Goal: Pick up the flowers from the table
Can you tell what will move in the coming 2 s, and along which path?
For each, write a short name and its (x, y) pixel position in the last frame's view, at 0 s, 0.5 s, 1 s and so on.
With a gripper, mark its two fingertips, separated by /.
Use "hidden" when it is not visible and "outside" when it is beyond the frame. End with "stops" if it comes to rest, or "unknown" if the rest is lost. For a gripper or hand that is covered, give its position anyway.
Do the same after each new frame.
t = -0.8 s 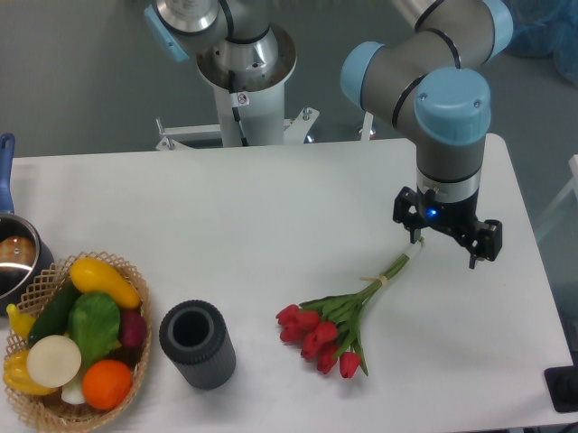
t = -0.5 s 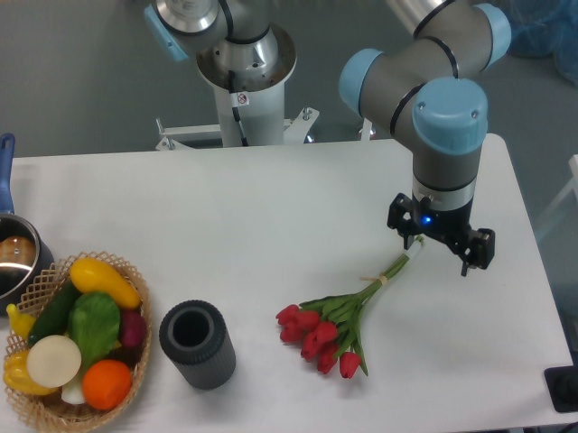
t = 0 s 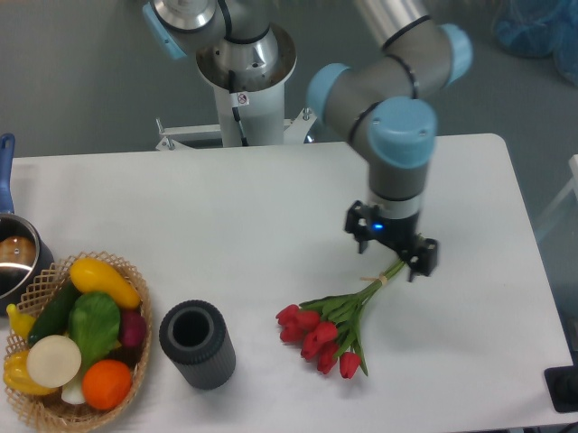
gripper: (411, 275)/(365, 249) (366, 283)/(326, 255) (372, 311)/(331, 285) (365, 321)/(324, 295) (348, 317)/(337, 310)

